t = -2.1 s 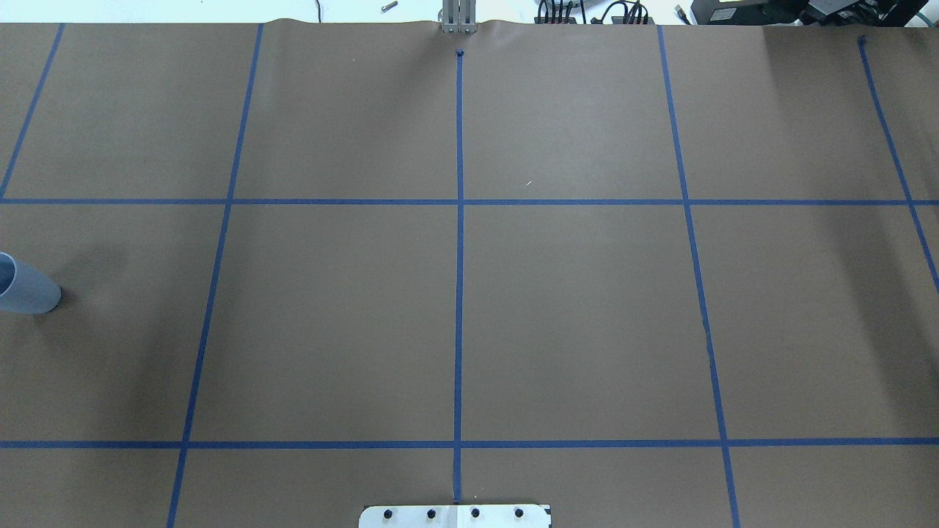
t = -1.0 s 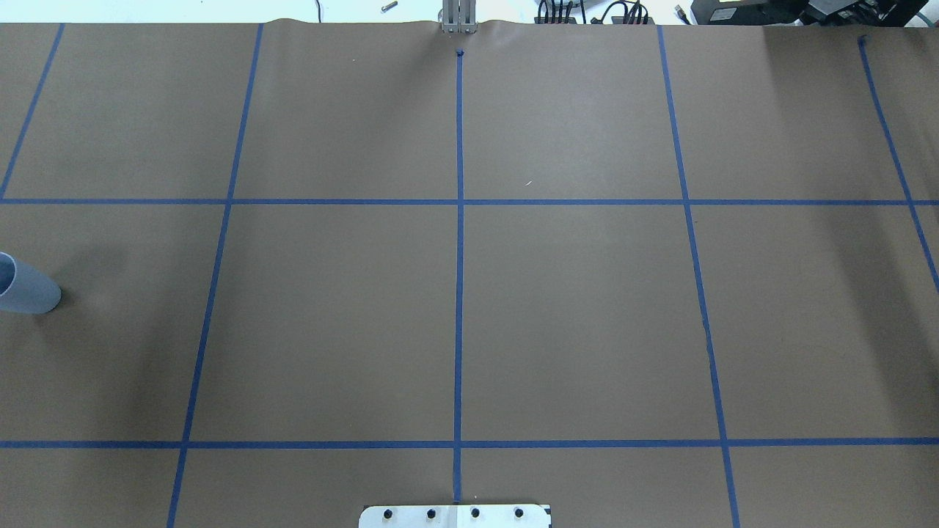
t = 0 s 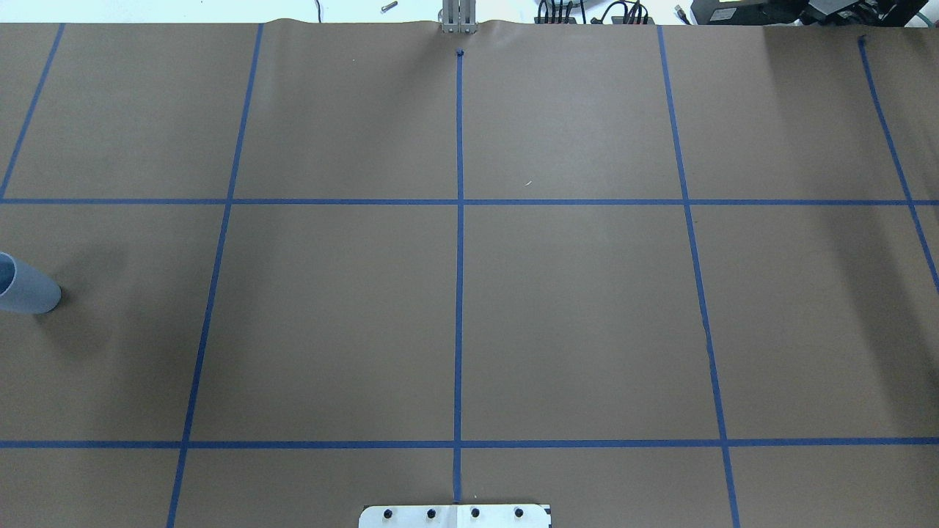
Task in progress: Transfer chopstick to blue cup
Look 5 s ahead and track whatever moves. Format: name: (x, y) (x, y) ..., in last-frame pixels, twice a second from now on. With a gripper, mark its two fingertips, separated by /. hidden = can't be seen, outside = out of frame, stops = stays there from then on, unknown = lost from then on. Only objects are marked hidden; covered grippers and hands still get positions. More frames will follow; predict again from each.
blue cup: (22, 285) (22, 285) (22, 285) (22, 285) (24, 284) (61, 245) (165, 173) (331, 171) (422, 202) (439, 215) (456, 227)
robot's left gripper: outside outside outside outside outside (11, 260)/(14, 260) (124, 155)/(127, 154) (319, 169)/(322, 168) (424, 219)/(426, 218) (431, 221)/(434, 220) (431, 230)/(434, 229)

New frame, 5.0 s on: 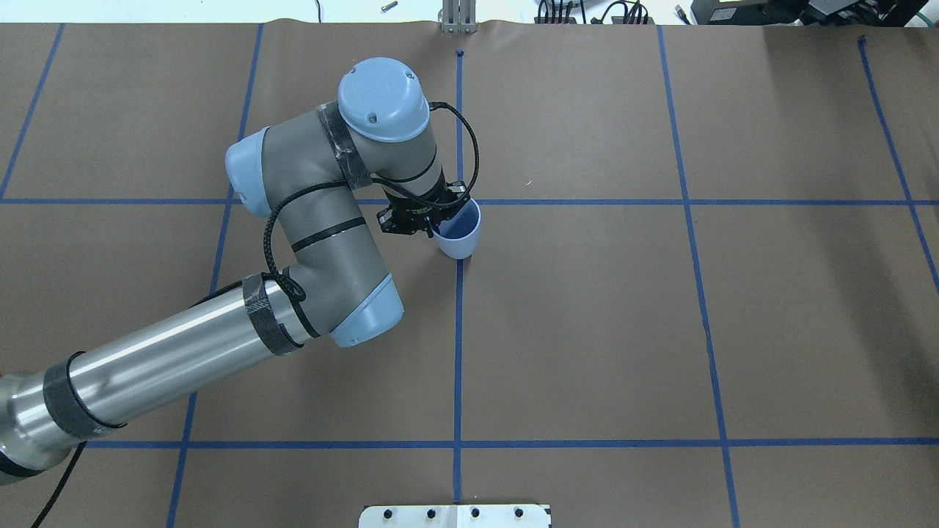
robot's left gripper: (431, 230)/(434, 229) (413, 230)/(453, 215) (387, 206)/(444, 188) (371, 186)/(428, 169) (354, 179)/(411, 161) (346, 180)/(404, 163) stops

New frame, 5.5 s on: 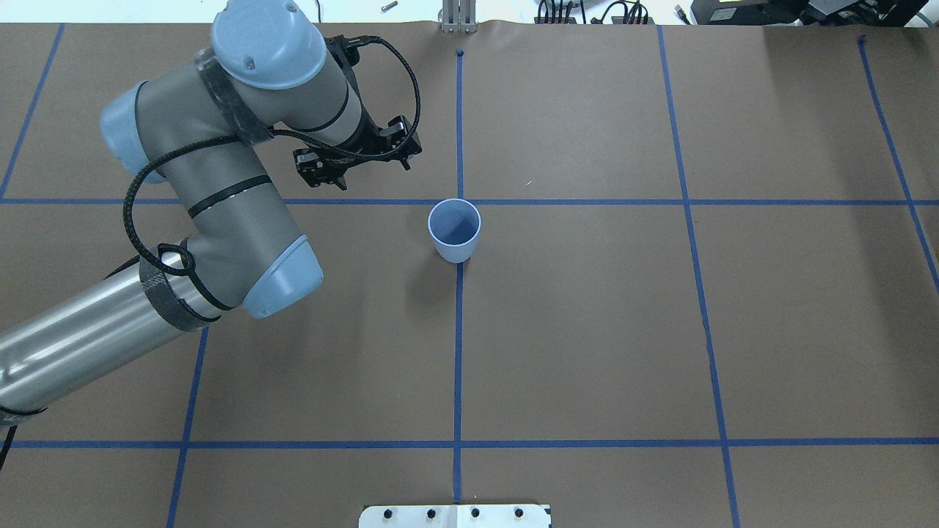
pink chopstick: hidden hidden hidden hidden (766, 48) (643, 73) (511, 131) (471, 181) (469, 203) stops
robot's left gripper: (346, 181)/(404, 164) (345, 182)/(403, 164) (342, 183)/(400, 165) (285, 148)/(345, 135) (97, 75)/(160, 74) outside/(8, 43) outside stops
robot's right gripper: outside outside outside outside outside (668, 14)/(675, 16) (524, 79)/(531, 80) (476, 145)/(483, 145) (468, 176)/(475, 176) (450, 172)/(507, 167) (577, 105)/(644, 102)

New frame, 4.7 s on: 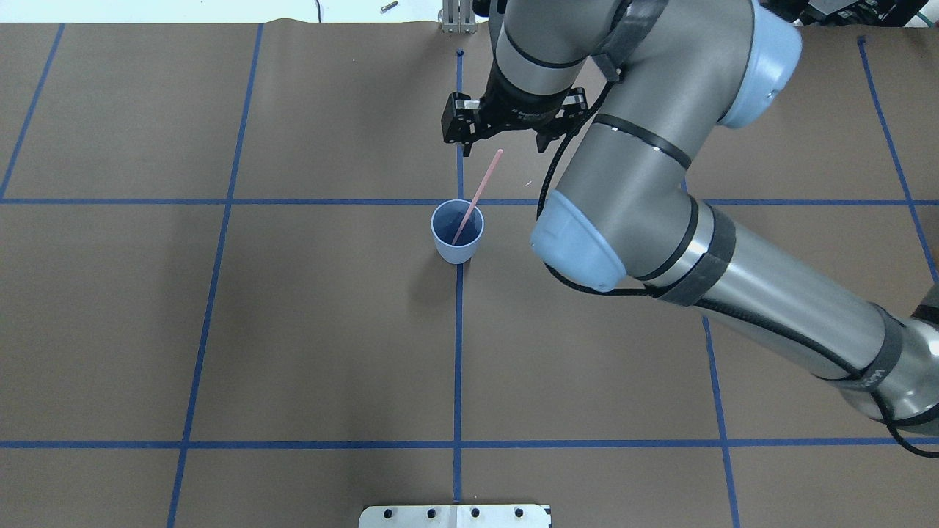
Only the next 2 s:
robot's right gripper: (473, 148)/(540, 143) (688, 85)/(753, 82) (904, 128)/outside outside outside

